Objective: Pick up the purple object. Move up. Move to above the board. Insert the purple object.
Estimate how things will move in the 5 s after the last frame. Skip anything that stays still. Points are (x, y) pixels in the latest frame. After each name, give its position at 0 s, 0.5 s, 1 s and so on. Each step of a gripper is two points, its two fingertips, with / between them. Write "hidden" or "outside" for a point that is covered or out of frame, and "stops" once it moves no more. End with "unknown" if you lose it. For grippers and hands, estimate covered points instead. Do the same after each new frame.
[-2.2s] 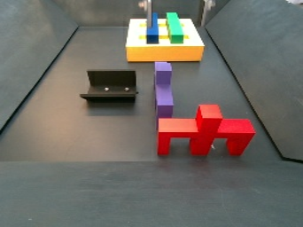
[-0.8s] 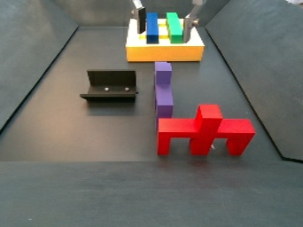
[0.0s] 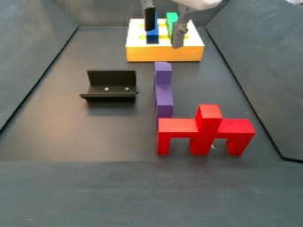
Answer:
purple three-legged block: (163, 95) (163, 95) (163, 95) (163, 95) (163, 95) (164, 94) (165, 94) (165, 93) (167, 67) (169, 46) hidden
gripper: (149, 29)/(174, 44) (145, 39)/(158, 58) (150, 47)/(153, 67) (156, 58)/(158, 79) (161, 62)/(163, 83) (161, 68)/(162, 77) (163, 68)/(163, 77) (163, 66)/(164, 76) (165, 52)/(165, 61) (169, 1)/(170, 8) outside

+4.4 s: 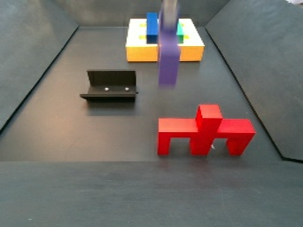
purple three-legged block: (169, 46) hidden hidden hidden hidden hidden hidden hidden (164, 3) stops
gripper: (167, 15)/(168, 22) outside outside outside outside outside outside outside outside outside outside

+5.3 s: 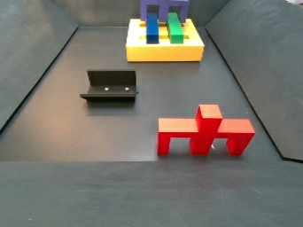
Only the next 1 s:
purple three-legged block: (164, 6) (163, 9) (163, 12)

